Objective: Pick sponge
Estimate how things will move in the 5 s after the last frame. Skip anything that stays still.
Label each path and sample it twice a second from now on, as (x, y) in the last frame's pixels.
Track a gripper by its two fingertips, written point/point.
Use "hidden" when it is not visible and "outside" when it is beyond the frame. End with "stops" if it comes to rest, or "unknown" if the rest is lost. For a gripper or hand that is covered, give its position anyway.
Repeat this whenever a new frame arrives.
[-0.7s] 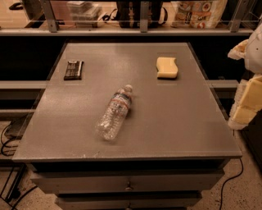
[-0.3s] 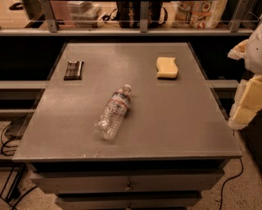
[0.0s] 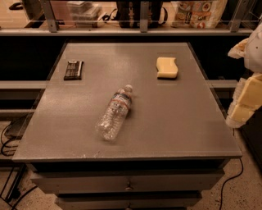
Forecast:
yellow sponge: (167, 68) (167, 68) (167, 68) (167, 68) (167, 68) (167, 68) (167, 68) (167, 68) (167, 68) (167, 68) (168, 56)
robot gripper: (233, 125)/(230, 117) (218, 114)/(217, 105) (206, 105)/(207, 96) (196, 98)/(197, 90) (185, 91)/(188, 83) (171, 85)/(175, 76) (161, 80)/(165, 71) (155, 77)/(160, 69) (152, 79)/(158, 69) (157, 76)/(159, 71) (160, 65)/(161, 60)

